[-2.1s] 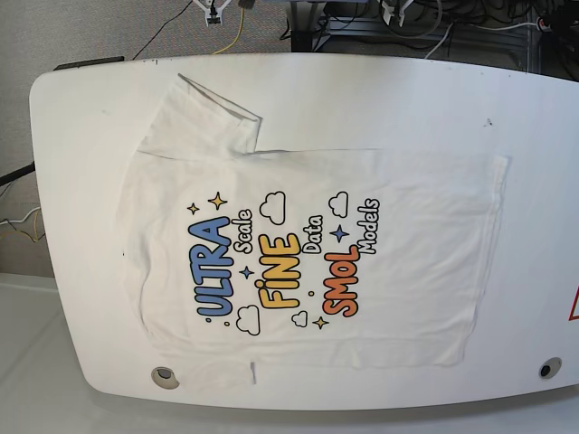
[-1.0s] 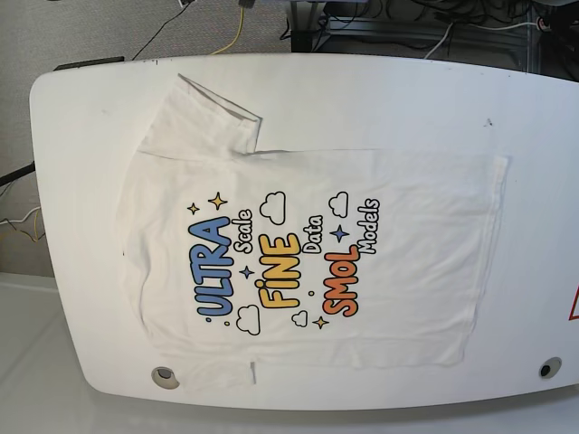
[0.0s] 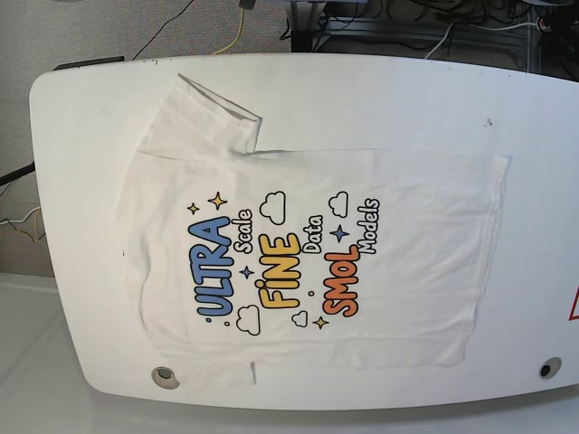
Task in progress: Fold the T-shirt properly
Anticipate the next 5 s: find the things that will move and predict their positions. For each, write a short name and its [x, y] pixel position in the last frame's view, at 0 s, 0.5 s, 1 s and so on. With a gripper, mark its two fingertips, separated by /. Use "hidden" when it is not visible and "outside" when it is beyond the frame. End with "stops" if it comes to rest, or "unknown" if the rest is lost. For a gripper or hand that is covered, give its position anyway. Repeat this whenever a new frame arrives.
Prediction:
robot's left gripper: outside outside [455, 31]/[451, 29] [478, 63]/[474, 62] [475, 89]/[471, 87] [473, 113]/[448, 99] [472, 119]/[449, 106] [477, 119]/[456, 107] [480, 128]/[458, 114] [480, 125]/[458, 111] [482, 131]/[460, 116]
robot's right gripper: outside outside [156, 25]/[155, 26] [160, 34]/[159, 34] [161, 57]/[160, 57] [165, 77]/[161, 79] [125, 107]/[113, 109] [131, 106]/[103, 111] [163, 90]/[135, 98] [143, 124]/[114, 131] [146, 152]/[117, 160]

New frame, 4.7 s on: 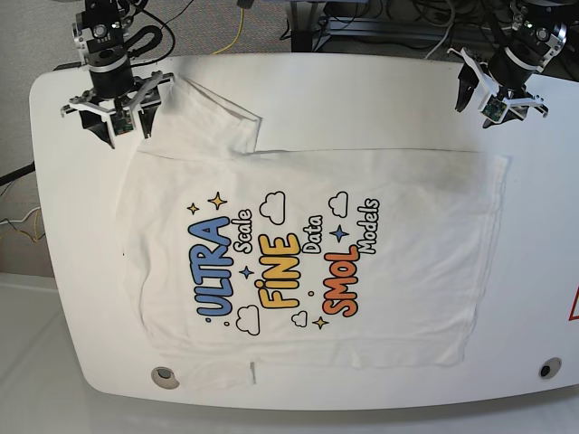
robot's left gripper: [481, 126]/[459, 112] [488, 135]/[466, 121] [487, 135]/[465, 120] [487, 138]/[465, 124] [487, 137]/[465, 123] [486, 139]/[464, 125] [487, 143]/[465, 129] [486, 145]/[463, 131] [488, 141]/[467, 130] [498, 147]/[478, 136] [490, 141]/[469, 128]
robot's right gripper: [141, 136]/[112, 143] [134, 135]/[106, 140] [143, 115]/[118, 120] [131, 151]/[106, 155] [153, 116]/[127, 122] [159, 118]/[134, 122] [165, 144]/[141, 148] [173, 146]/[151, 149] [189, 148]/[166, 151] [165, 147]/[165, 147] [170, 146]/[170, 146]

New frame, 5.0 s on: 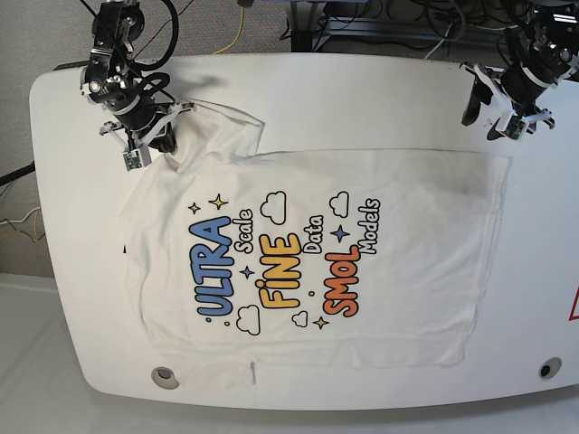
robot's left gripper: [490, 141]/[469, 128] [502, 143]/[481, 132] [528, 154]/[509, 153] [521, 165]/[503, 165] [512, 176]/[495, 177] [506, 168]/[490, 169] [479, 148]/[477, 148] [478, 153]/[478, 153] [478, 151]/[478, 151] [492, 123]/[491, 123] [501, 142]/[499, 141]
robot's right gripper: [170, 146]/[170, 146] [170, 145]/[169, 146] [169, 145]/[169, 145] [169, 145]/[169, 146] [169, 146]/[168, 146] [169, 146]/[168, 146] [169, 147]/[169, 147] [164, 136]/[163, 136] stops

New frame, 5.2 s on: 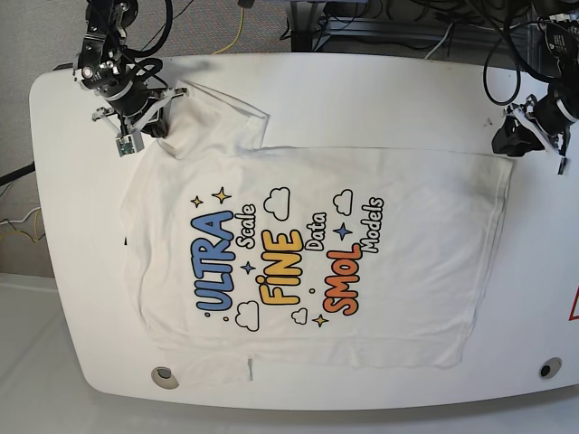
white printed T-shirt: [303, 247] [303, 247] [303, 247] [303, 247] [303, 247] [303, 247] [303, 247] [303, 247] [303, 247] [303, 240] [306, 231]
robot's left gripper: [508, 156]/[497, 153] [514, 157]/[497, 155] [517, 156]/[502, 153] [523, 169]/[509, 167] [513, 163]/[499, 162] [499, 169]/[484, 166] [507, 172]/[494, 169] [519, 173]/[505, 172] [498, 171]/[487, 170] [490, 148]/[489, 148] [490, 142]/[489, 142]

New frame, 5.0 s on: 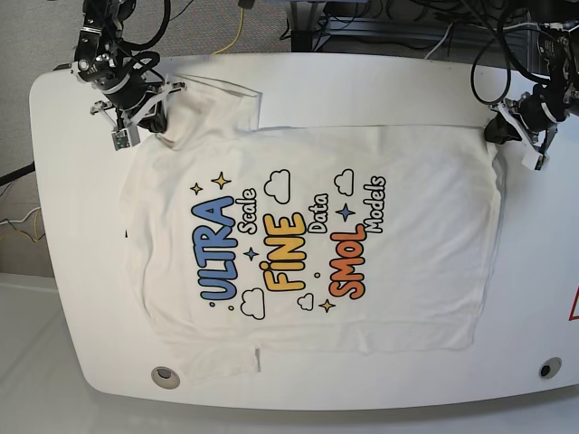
white printed T-shirt: [306, 231] [309, 231] [324, 222] stops
robot's left gripper: [490, 142]/[489, 142] [513, 148]/[512, 148] [530, 145]/[529, 145] [534, 138]/[533, 137] [534, 150]/[533, 149] [518, 140]/[517, 140] stops
robot's right gripper: [162, 129]/[161, 129] [152, 135]/[151, 135] [126, 118]/[125, 118] [121, 100]/[121, 100] [117, 123]/[117, 123] [127, 122]/[126, 122] [128, 125]/[128, 125] [149, 124]/[130, 124] [174, 126]/[155, 124] [183, 120]/[166, 116] [186, 126]/[170, 123]

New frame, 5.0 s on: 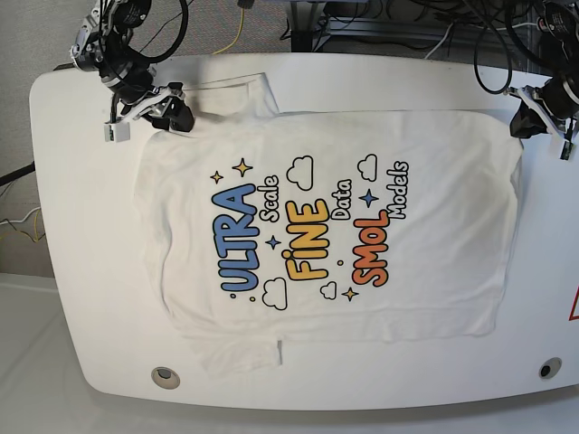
white printed T-shirt: [325, 219] [326, 219] [327, 219] [326, 218] [323, 215] [321, 211] [318, 203] [312, 195] [307, 189] stops
robot's left gripper: [516, 138]/[515, 138] [515, 138]/[514, 138] [515, 138]/[514, 138] [515, 138]/[514, 138] [515, 136]/[514, 135] [510, 125]/[509, 125] [494, 109]/[493, 109] [493, 108]/[492, 108] [515, 115]/[515, 114] [544, 117]/[520, 112] [527, 99]/[507, 98]
robot's right gripper: [186, 126]/[170, 123] [204, 129]/[188, 127] [200, 129]/[196, 128] [195, 130]/[193, 130] [186, 118]/[185, 118] [186, 113]/[184, 113] [180, 95]/[178, 95] [166, 90]/[164, 90] [166, 95]/[164, 95] stops

